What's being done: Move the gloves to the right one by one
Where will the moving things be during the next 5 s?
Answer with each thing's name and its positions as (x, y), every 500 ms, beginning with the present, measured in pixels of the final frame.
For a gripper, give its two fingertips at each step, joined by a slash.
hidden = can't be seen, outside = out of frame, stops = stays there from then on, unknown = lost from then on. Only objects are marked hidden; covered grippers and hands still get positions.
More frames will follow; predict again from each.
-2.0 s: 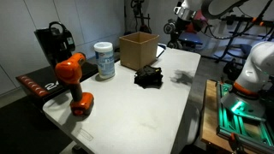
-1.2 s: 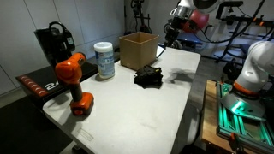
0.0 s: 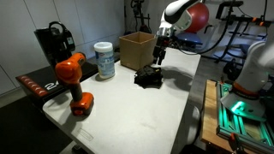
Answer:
black glove with yellow tag: (149, 71) (149, 71) (149, 71) (149, 71) (149, 71) (154, 63) (159, 57) (167, 51) (176, 58) (175, 63) (176, 66)
gripper: (159, 65)/(155, 64) (158, 67)/(154, 66) (157, 68)/(155, 68) (157, 69)/(155, 68) (156, 68)/(156, 68) (156, 58)/(156, 58) (164, 47)/(164, 47) (171, 42)/(171, 42) (178, 51)/(178, 51) (181, 58)/(181, 58) (181, 57)/(177, 58)

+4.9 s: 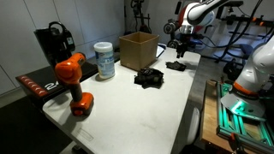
black fingerless glove: (150, 74) (150, 74) (150, 74) (150, 74) (150, 74) (150, 74) (150, 74) (150, 74) (157, 66) (163, 59) (172, 53)
gripper: (182, 57)/(178, 58) (173, 54)/(168, 56) (167, 57)/(162, 62) (162, 62)/(158, 68) (158, 66)/(156, 71) (156, 68)/(155, 69) (154, 67)/(154, 71) (154, 70)/(154, 73) (154, 71)/(154, 71) (159, 57)/(159, 57) (174, 45)/(174, 45)

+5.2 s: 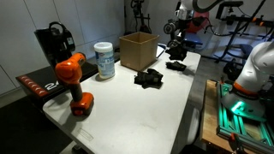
black fingerless glove: (177, 53) (184, 57) (186, 54) (181, 60) (176, 65) (174, 65) stops
gripper: (179, 46)/(179, 46) (186, 50)/(186, 50) (188, 46)/(188, 46) (183, 56)/(183, 56) (175, 63)/(174, 64) (169, 60)/(165, 64) (162, 59)/(159, 63) (156, 67)/(153, 70) (155, 72)/(153, 74) (154, 73)/(154, 73) (153, 69)/(153, 69)

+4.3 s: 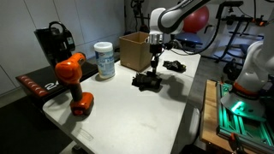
black fingerless glove: (148, 80) (148, 80) (148, 80) (148, 80) (148, 80) (151, 70) (165, 59) (175, 56) (177, 57) (176, 61) (176, 64)
gripper: (155, 73)/(154, 74) (154, 71)/(154, 71) (154, 68)/(153, 69) (154, 70)/(153, 72) (153, 74)/(153, 74) (153, 63)/(153, 63) (170, 50)/(169, 50) (179, 47)/(179, 47) (180, 50)/(179, 50) (181, 53)/(180, 53) (182, 58)/(180, 59)

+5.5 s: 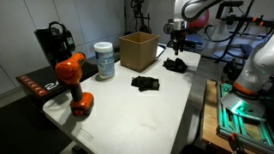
black fingerless glove: (146, 83) (146, 83) (146, 83) (146, 83) (146, 83) (153, 76) (164, 63) (172, 50) (175, 54) (176, 60) (177, 62)
gripper: (181, 52)/(177, 55) (171, 56)/(167, 59) (156, 67)/(153, 71) (151, 75)/(148, 79) (150, 80)/(149, 81) (153, 76)/(153, 76) (167, 58)/(166, 58) (177, 46)/(177, 46) (178, 51)/(178, 51) (180, 57)/(180, 57) (183, 61)/(182, 61)

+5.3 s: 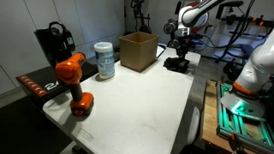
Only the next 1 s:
gripper: (183, 60)/(180, 61) (188, 46)/(182, 50) (191, 31)/(184, 34)

